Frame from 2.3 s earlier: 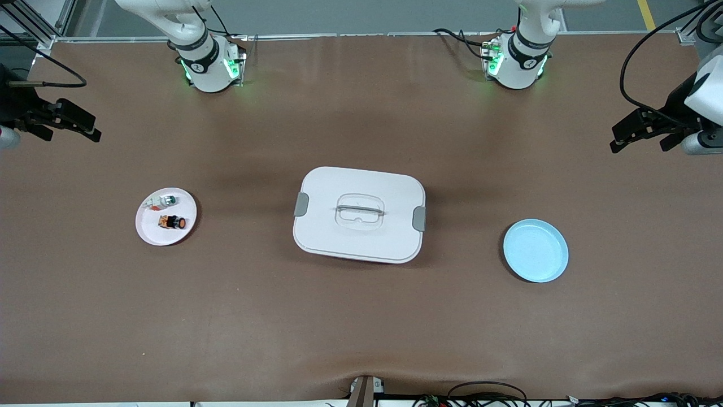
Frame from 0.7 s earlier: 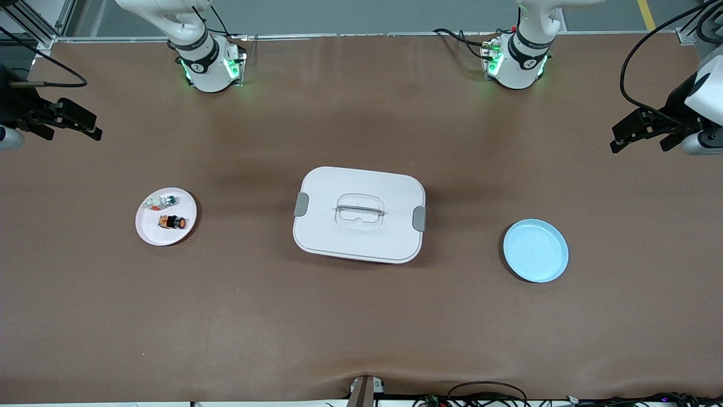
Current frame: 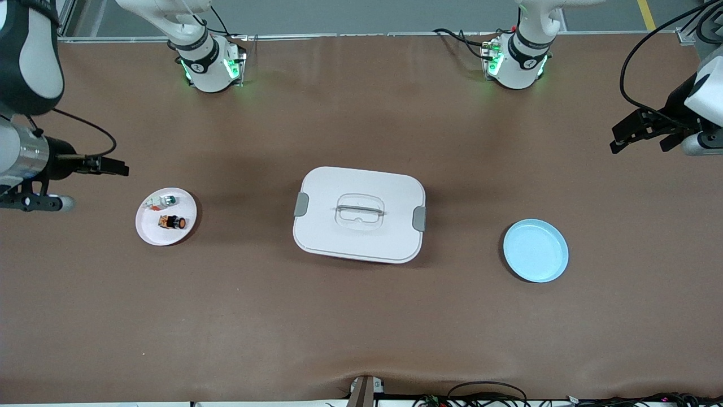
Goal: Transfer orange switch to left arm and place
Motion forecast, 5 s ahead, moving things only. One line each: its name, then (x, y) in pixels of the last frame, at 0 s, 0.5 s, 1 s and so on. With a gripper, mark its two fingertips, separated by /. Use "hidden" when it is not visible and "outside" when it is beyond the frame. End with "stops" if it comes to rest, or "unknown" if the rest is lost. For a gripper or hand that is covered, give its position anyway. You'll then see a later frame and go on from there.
orange and black switch: (172, 222) (172, 222) (172, 222) (172, 222) (172, 222) (172, 222) (172, 222) (172, 222) (175, 219) (182, 213) (204, 206)
robot's right gripper: (88, 169)/(126, 172) (91, 179)/(128, 182) (118, 204)/(150, 207) (131, 209)/(160, 214) (143, 217)/(170, 221) (152, 220)/(179, 224) (156, 220)/(182, 224) (158, 220)/(182, 224) (161, 220)/(181, 222) (170, 208)/(186, 213) (201, 197)/(216, 210)

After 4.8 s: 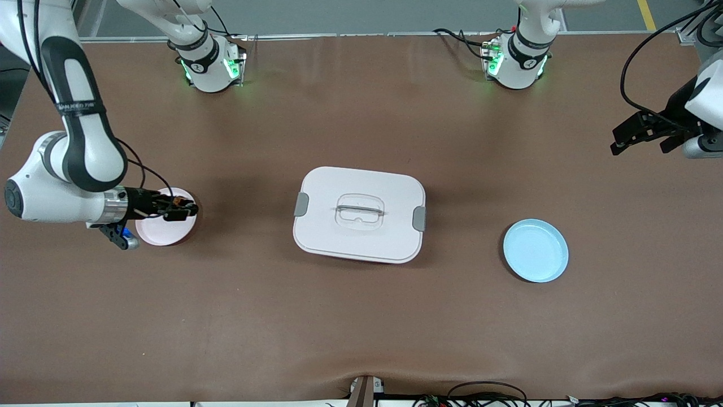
orange and black switch: (188, 208) (229, 204) (272, 191) (301, 187) (334, 192) (372, 202) (395, 207) (413, 208) (417, 213) (419, 219) (422, 223)
robot's left gripper: (615, 152)/(660, 150) (600, 137)/(642, 139) (572, 128)/(606, 136) (522, 135)/(549, 148) (476, 143)/(502, 160) (437, 167)/(462, 187) (427, 188)/(452, 208) (413, 192)/(439, 214) (412, 201)/(437, 222) (411, 203)/(432, 222) (413, 212)/(422, 220)
robot's right gripper: (180, 200)/(195, 210) (225, 194)/(239, 211) (271, 184)/(282, 206) (304, 179)/(311, 205) (336, 182)/(339, 211) (374, 193)/(374, 224) (400, 199)/(398, 230) (418, 191)/(416, 222) (429, 193)/(425, 223) (429, 201)/(424, 232) (427, 210)/(422, 240)

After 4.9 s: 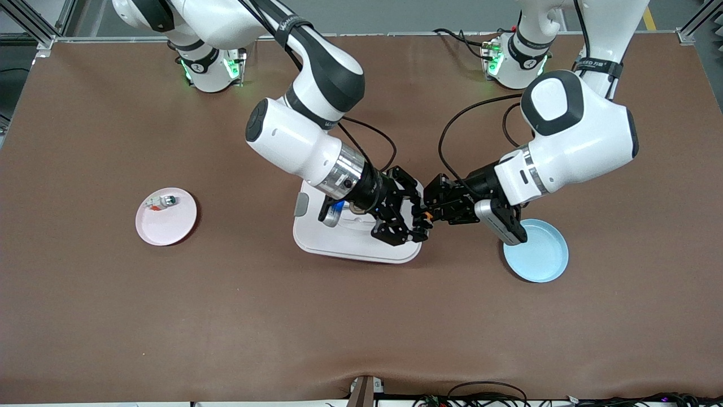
orange and black switch: (421, 223) (422, 225) (425, 226) (439, 222) (468, 200) (510, 186) (553, 172) (581, 166) (593, 171) (602, 182) (590, 202)
robot's left gripper: (413, 211)/(422, 219) (414, 213)/(423, 221) (416, 214)/(425, 222) (431, 208)/(439, 216) (461, 184)/(468, 193) (509, 158)/(519, 168) (547, 149)/(560, 156) (581, 155)/(596, 159) (591, 162)/(605, 157) (588, 182)/(596, 171) (581, 208)/(584, 196)
robot's right gripper: (427, 209)/(421, 239) (428, 211)/(422, 241) (416, 210)/(411, 248) (371, 208)/(383, 241) (303, 204)/(335, 221) (212, 211)/(250, 210) (138, 204)/(176, 198) (113, 189)/(153, 185) (105, 188)/(145, 185) (98, 189)/(138, 187) (91, 185)/(132, 183)

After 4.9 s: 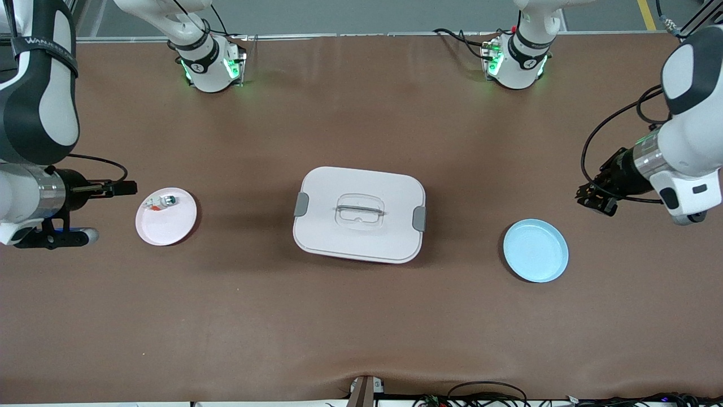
orange and black switch: (593, 198) (581, 212) (570, 228) (561, 243) (550, 248) (544, 250) (542, 250) stops
robot's left gripper: (582, 203)/(587, 191) (574, 216)/(577, 204) (565, 230)/(567, 218) (557, 246)/(558, 234) (544, 252)/(545, 241) (541, 254)/(542, 243) (538, 255)/(539, 244) (533, 251)/(534, 240) (533, 250)/(534, 240) (533, 256)/(535, 236) (535, 263)/(538, 233)
robot's right gripper: (93, 188)/(134, 186) (86, 179)/(128, 178) (84, 177)/(125, 173) (82, 174)/(123, 168) (79, 175)/(119, 169) (68, 170)/(110, 164) (67, 168)/(109, 163) (72, 166)/(114, 164) (70, 160)/(112, 158) (64, 150)/(107, 149) (67, 145)/(109, 144)

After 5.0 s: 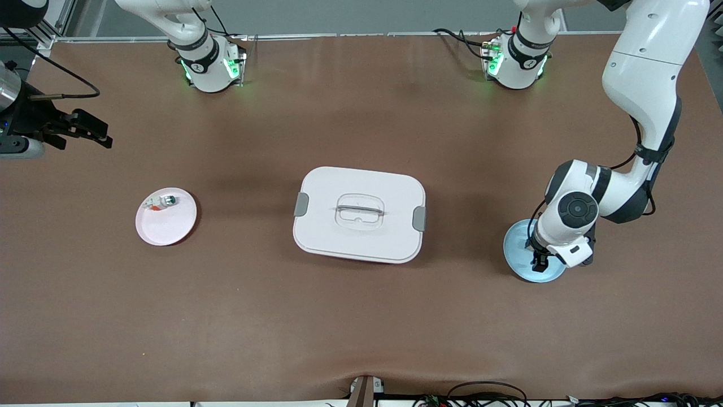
robot's left gripper: (535, 263)/(538, 234) (539, 263)/(544, 234) (536, 263)/(549, 236) (526, 259)/(552, 242) (526, 258)/(559, 254) (541, 260)/(575, 258) (544, 260)/(578, 258) (546, 260)/(580, 258) (541, 255)/(574, 257) (547, 249)/(581, 251) (562, 243)/(598, 244)

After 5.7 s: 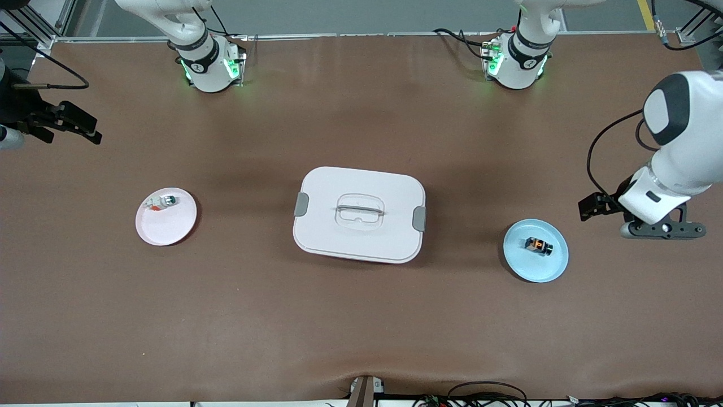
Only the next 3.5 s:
robot's left gripper: (584, 218)/(624, 219) (591, 198)/(634, 200) (593, 190)/(637, 192) (616, 158)/(665, 159) (627, 164)/(678, 165) stops

